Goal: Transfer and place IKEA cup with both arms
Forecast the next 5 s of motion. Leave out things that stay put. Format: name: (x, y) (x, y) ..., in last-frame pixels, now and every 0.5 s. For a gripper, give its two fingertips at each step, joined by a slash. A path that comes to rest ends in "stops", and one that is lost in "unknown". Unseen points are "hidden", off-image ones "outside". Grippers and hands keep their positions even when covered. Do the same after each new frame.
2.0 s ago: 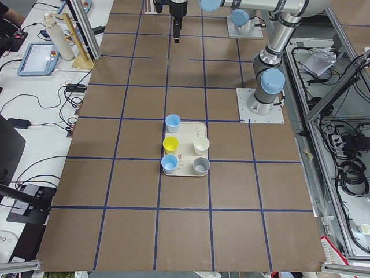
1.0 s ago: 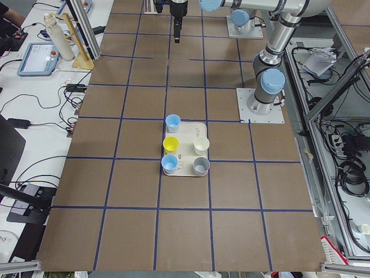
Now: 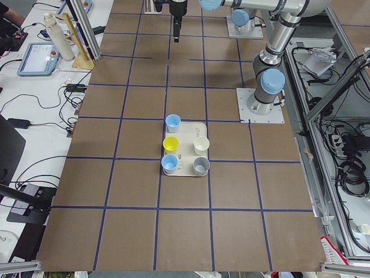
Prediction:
black two-finger gripper: (176, 42)/(176, 38) (177, 41)/(177, 36) (179, 37)/(179, 32) (180, 31)/(180, 27) (178, 21)/(177, 17) (175, 10)/(175, 7) (174, 4)/(173, 1) outside outside outside outside

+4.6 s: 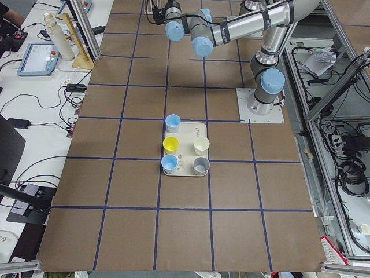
pink cup: hidden hidden hidden hidden hidden hidden (180, 51) (189, 85) (196, 107) (198, 116) (198, 120)
black two-finger gripper: outside outside outside outside outside outside (181, 60)/(181, 58) (188, 93)/(188, 91) (194, 115)/(194, 113) (196, 125)/(196, 122) (195, 129)/(196, 125)

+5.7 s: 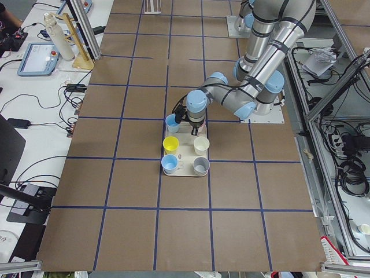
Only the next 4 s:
black two-finger gripper: (194, 135)/(196, 129) (194, 135)/(196, 129) (193, 133)/(195, 128) (190, 129)/(191, 123) (186, 124)/(187, 119) (182, 108)/(184, 103) (181, 75)/(182, 70) (179, 42)/(179, 37) (177, 41)/(177, 37)

